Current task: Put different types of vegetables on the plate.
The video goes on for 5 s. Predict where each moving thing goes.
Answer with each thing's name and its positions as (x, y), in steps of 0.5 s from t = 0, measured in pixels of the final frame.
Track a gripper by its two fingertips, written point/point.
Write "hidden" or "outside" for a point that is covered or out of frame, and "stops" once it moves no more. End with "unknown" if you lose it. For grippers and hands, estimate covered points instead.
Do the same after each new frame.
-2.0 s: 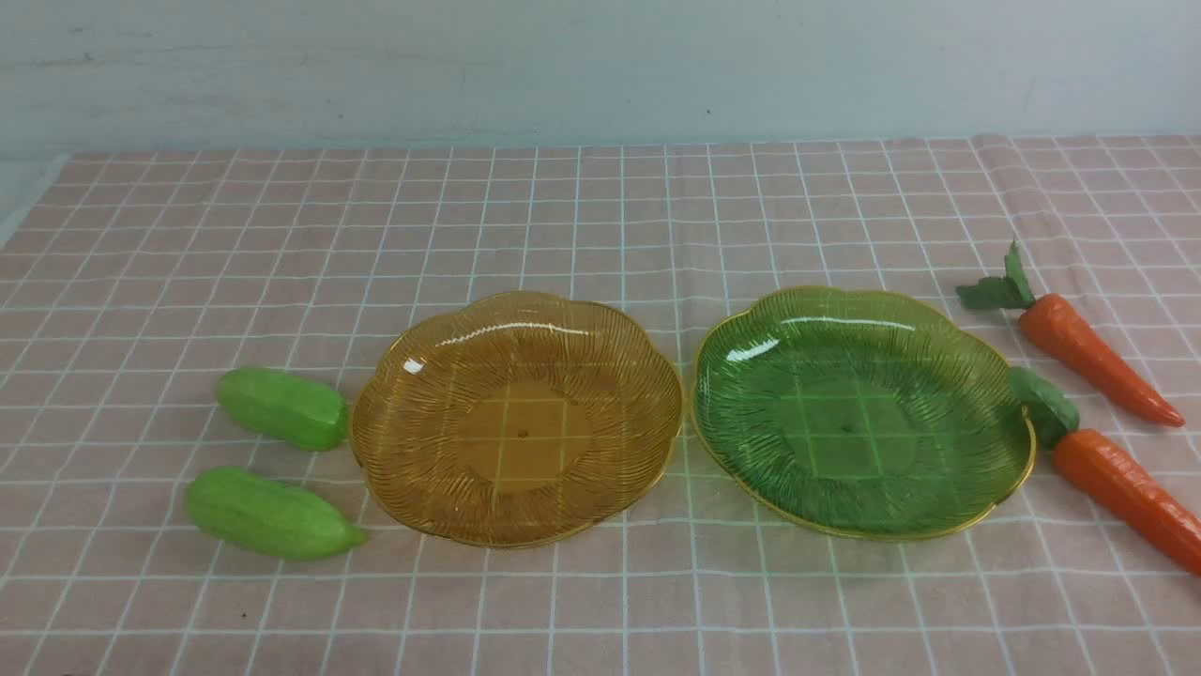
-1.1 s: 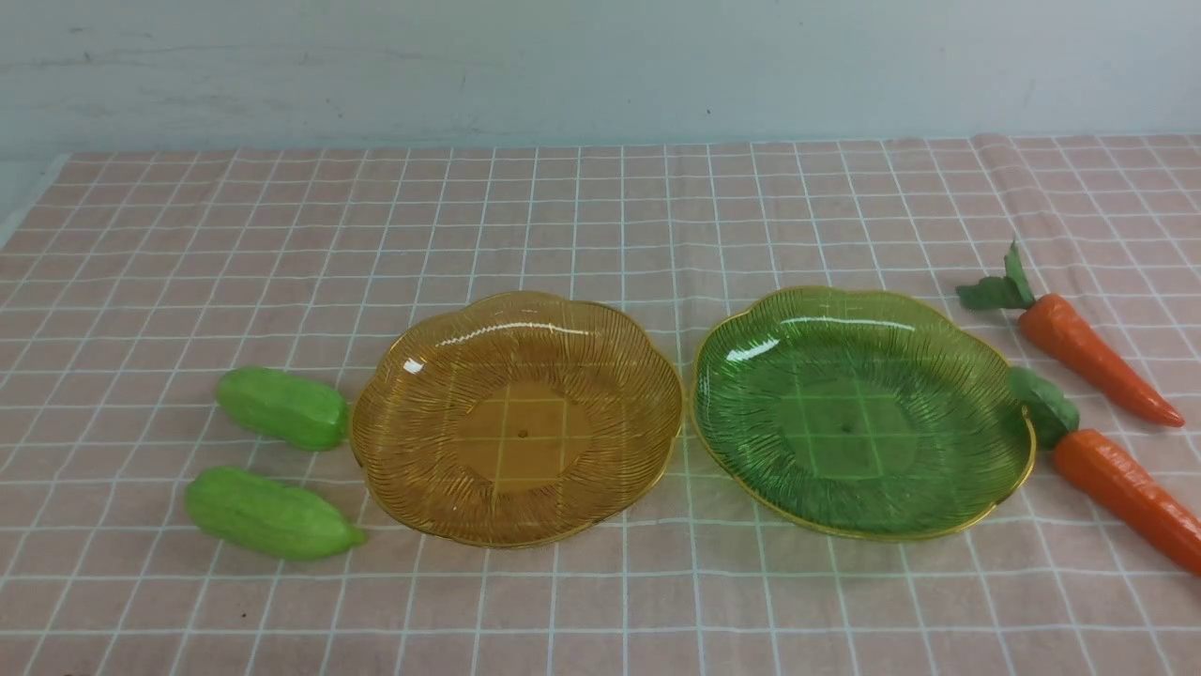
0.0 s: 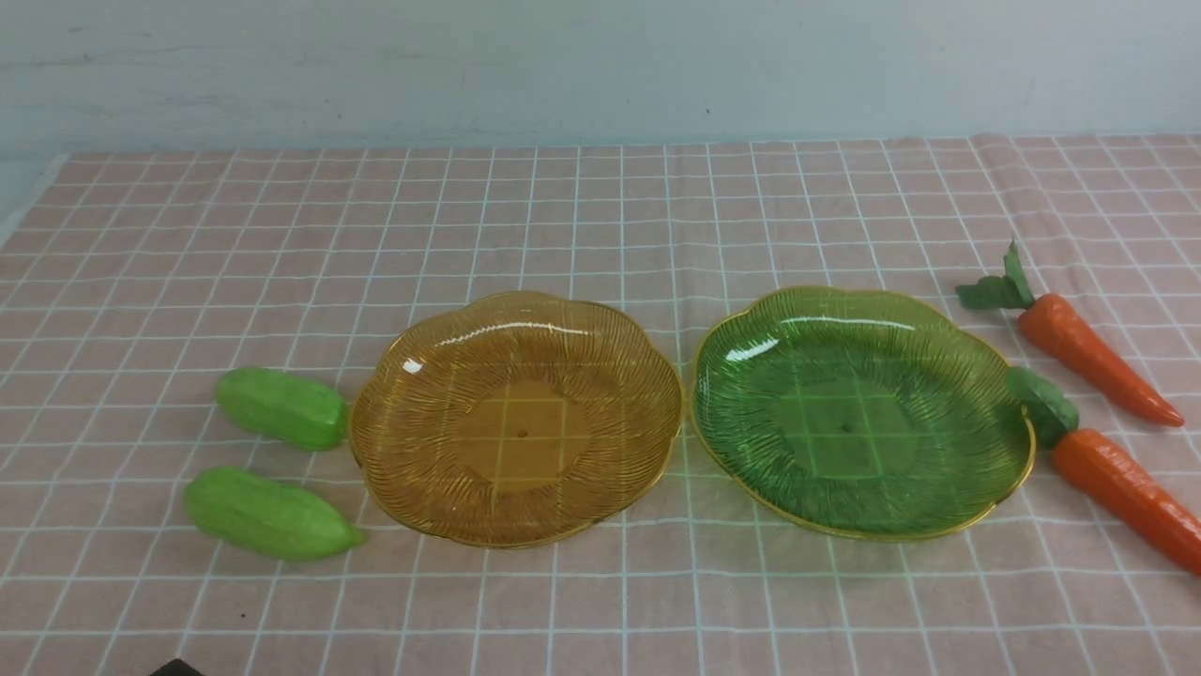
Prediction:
orange carrot with leaves: (1126, 488) (1126, 488) (1126, 488) (1129, 491) (1043, 358) (911, 373) (885, 388) stops
orange carrot with leaves: (1081, 347) (1081, 347) (1081, 347) (1081, 347) (1081, 347) (1081, 347) (1081, 347) (1047, 318) (945, 325) (843, 434) (843, 434)
robot's left gripper: outside (221, 662)/(221, 662) outside outside outside outside outside outside outside (211, 569)/(273, 524) (265, 539)/(301, 487)
robot's right gripper: outside outside (1179, 480)/outside (1110, 542)/(1179, 515) (1102, 409)/(1147, 401) (896, 384)/(945, 369) (1031, 340)/(1109, 324) (1063, 319)/(1098, 310) (824, 384)/(863, 370) (816, 326)/(905, 311) (832, 345)/(919, 328)

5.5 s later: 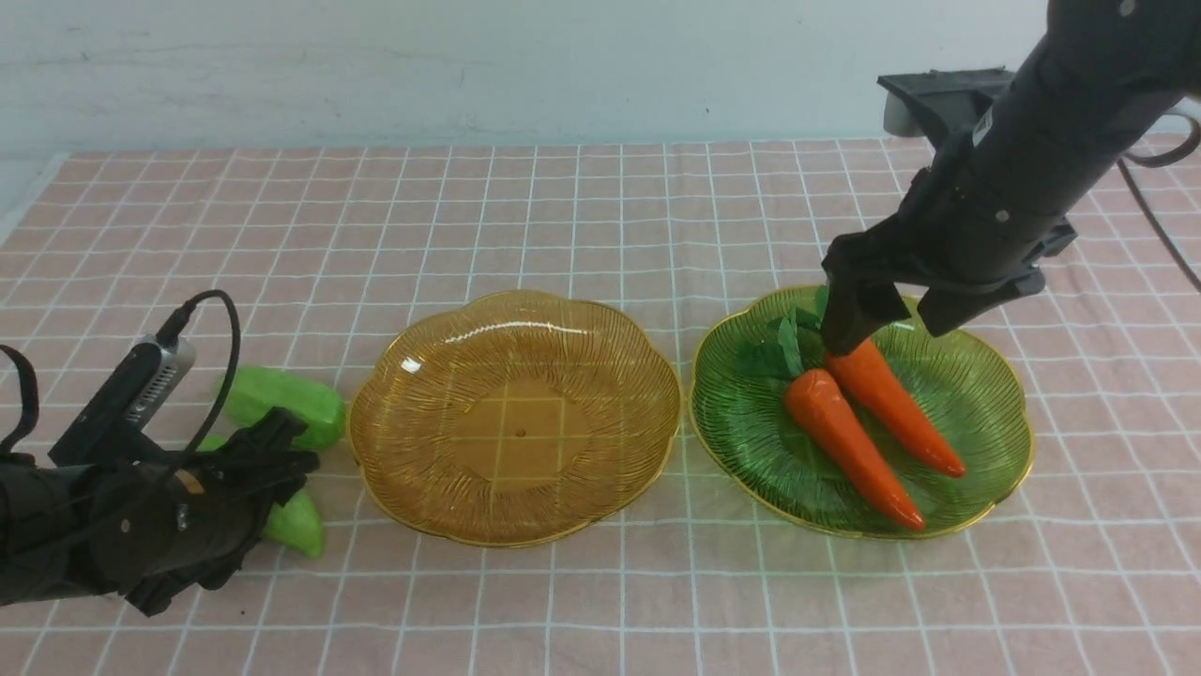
pointed green gourd: (259, 494) (283, 396) (537, 372) (543, 395) stops
rounded green gourd: (283, 407) (283, 407) (283, 407) (283, 407) (283, 407) (321, 410) (384, 413) (447, 416) (450, 430) stops
robot's left gripper: (286, 430)/(330, 410) (549, 403)/(600, 392) (531, 410)/(596, 394) (214, 413)/(288, 371) (266, 437)/(315, 409) (446, 412)/(491, 412) (447, 420)/(516, 428) (449, 329)/(450, 329) (400, 285)/(400, 285) (335, 271)/(335, 271) (290, 198)/(290, 198)
robot's right gripper: (831, 343)/(908, 330) (1046, 407)/(1047, 407) (1085, 422)/(1085, 422) (1078, 431)/(1078, 431) (1072, 433)/(1072, 432) (1081, 429)/(1081, 429) outside outside outside outside outside

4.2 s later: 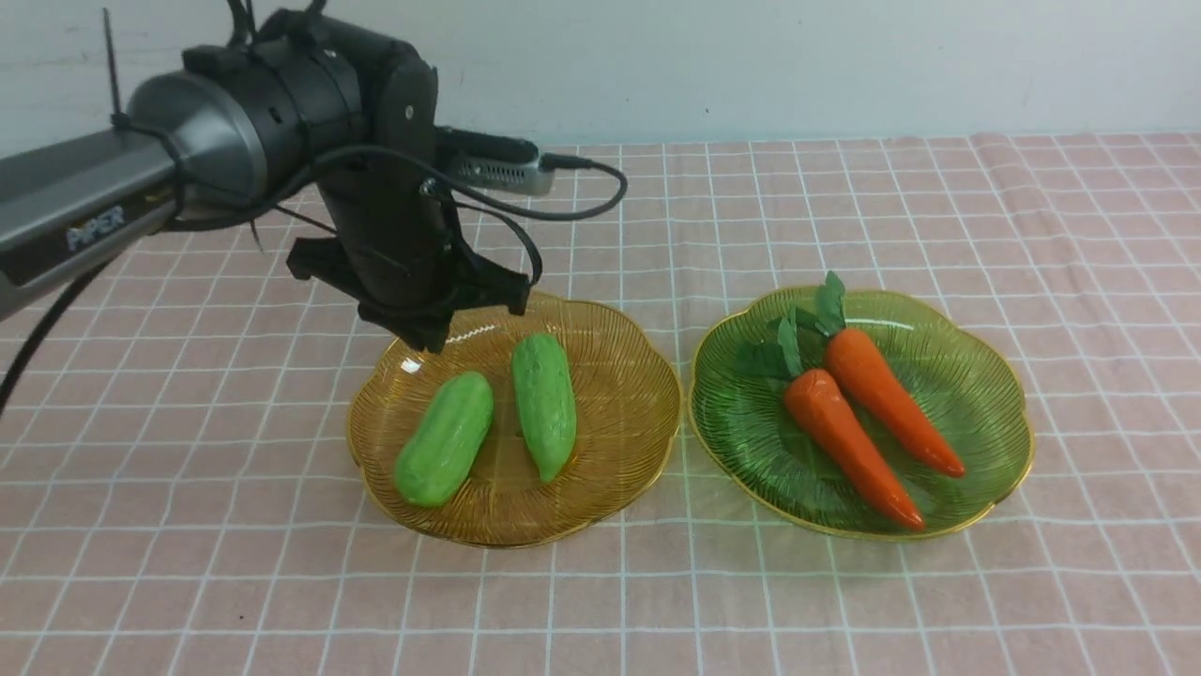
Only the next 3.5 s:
robot's left gripper: (351, 279)/(351, 279) (331, 262)/(331, 262) (183, 161)/(183, 161) outside (12, 562)/(12, 562) (84, 665)/(84, 665) outside outside

